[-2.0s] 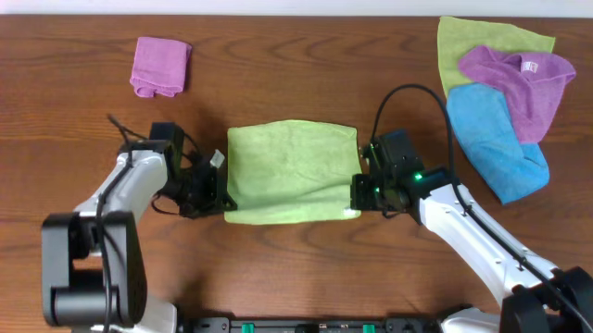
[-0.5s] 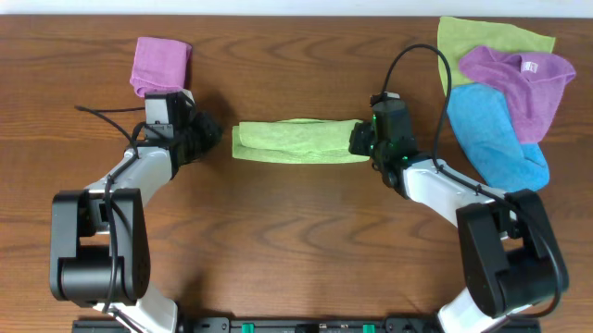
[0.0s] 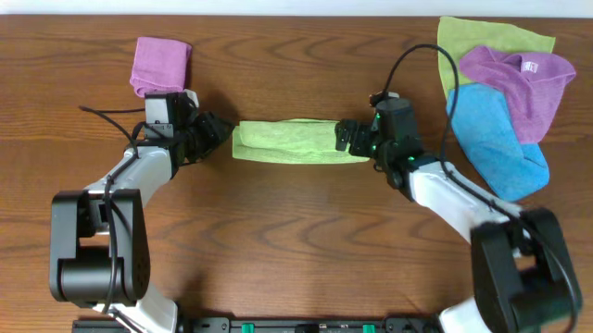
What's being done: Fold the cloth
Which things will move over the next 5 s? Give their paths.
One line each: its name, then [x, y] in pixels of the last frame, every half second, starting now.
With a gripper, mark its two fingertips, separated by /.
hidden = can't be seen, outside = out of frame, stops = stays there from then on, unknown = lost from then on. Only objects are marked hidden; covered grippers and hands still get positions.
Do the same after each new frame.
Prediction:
light green cloth: [301, 142] [301, 142] [301, 142] [301, 142] [297, 142] [296, 139] [291, 137] [282, 136] [274, 137] [268, 139] [264, 141]
robot's left gripper: [222, 131]/[234, 123] [248, 111]/[249, 111] [257, 127]/[258, 126] [258, 132]/[258, 132] [257, 134]/[257, 134] [256, 135]/[256, 135] [252, 134]/[253, 133] [252, 135]/[253, 134] [252, 135]/[253, 135] [251, 131]/[252, 130] [233, 122]/[234, 122]
robot's right gripper: [337, 125]/[375, 130] [362, 118]/[394, 136] [358, 125]/[387, 146] [350, 131]/[377, 154] [330, 129]/[350, 145] [341, 129]/[341, 129] [335, 118]/[335, 118] [308, 125]/[308, 125] [285, 119]/[285, 119] [271, 130]/[271, 130] [263, 134]/[263, 134]

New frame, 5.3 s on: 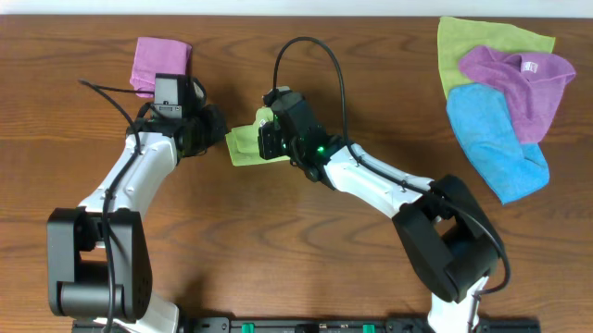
light green cloth: [262, 142] [259, 141] [253, 142] [251, 144] [253, 144] [254, 143] [254, 143] [258, 142] [263, 138] [261, 127] [231, 84]
robot's left gripper: [225, 124]/[226, 124] [223, 121]/[224, 120] [204, 121]/[205, 120] [196, 120]/[198, 118] [185, 147]/[211, 125] [199, 171]/[222, 147] [215, 184]/[234, 161] [225, 175]/[246, 154] [232, 167]/[253, 146] [252, 151]/[255, 149] [251, 142]/[252, 142]
robot's right gripper: [260, 131]/[260, 131] [254, 130]/[254, 130] [229, 141]/[246, 136] [213, 148]/[232, 139] [252, 116]/[289, 110] [324, 149]/[366, 134] [369, 214]/[410, 200] [373, 218]/[414, 205] stops

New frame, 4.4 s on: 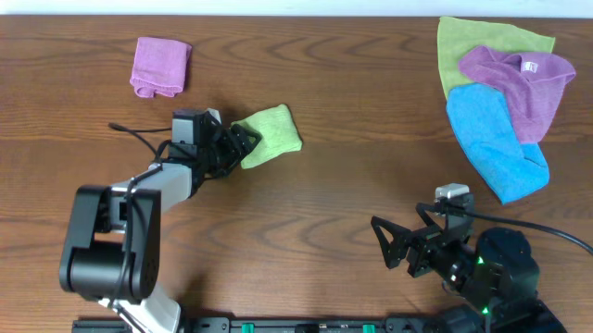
light green cloth: [267, 136] [237, 93] [207, 49] [177, 30] [160, 20] [157, 35] [163, 50] [165, 60] stops
robot's left gripper: [246, 152]/[259, 139] [254, 148]/[254, 147] [206, 55]/[207, 54] [159, 30]/[159, 29] [156, 20]/[156, 19] [153, 32]/[154, 31] [161, 58]/[162, 57] [164, 77]/[165, 75] [158, 96]/[173, 78] [140, 85]/[166, 55] [133, 66]/[162, 36]

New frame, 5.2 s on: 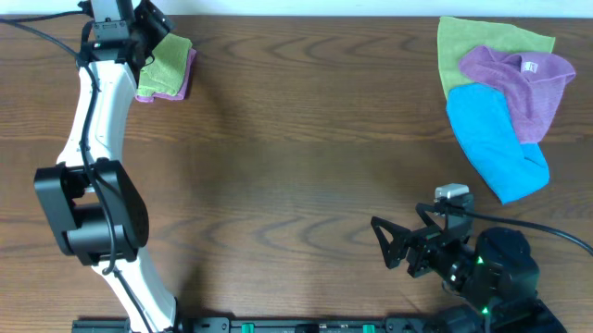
robot's left gripper: [137, 39]/[159, 17] [156, 47]/[157, 45] [145, 63]/[145, 63] [140, 72]/[140, 71] [139, 80]/[145, 74] [122, 69]/[146, 54] [124, 73]/[161, 53] [132, 102]/[170, 81] [104, 123]/[152, 102] [89, 160]/[144, 141] [115, 204]/[163, 188]

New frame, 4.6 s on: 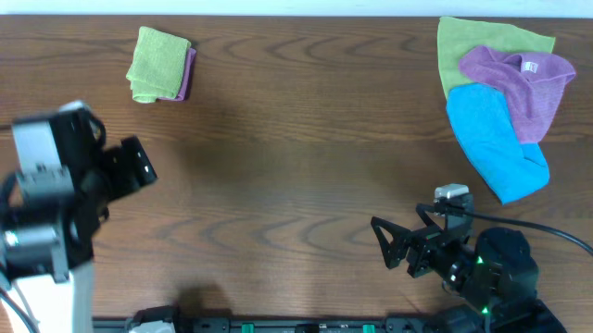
robot's left gripper: [94, 168]/[147, 150] [119, 211]/[167, 195] [133, 228]/[178, 215] [140, 232]/[184, 220] [143, 237]/[188, 230] stops
robot's right gripper: [373, 220]/[414, 207] [373, 220]/[414, 208] [373, 220]/[414, 208] [373, 220]/[414, 208] [373, 220]/[414, 208] [373, 220]/[414, 208] [379, 226]/[422, 218] [405, 234]/[453, 228] [414, 237]/[462, 234] [414, 242]/[462, 238] [414, 242]/[462, 238]

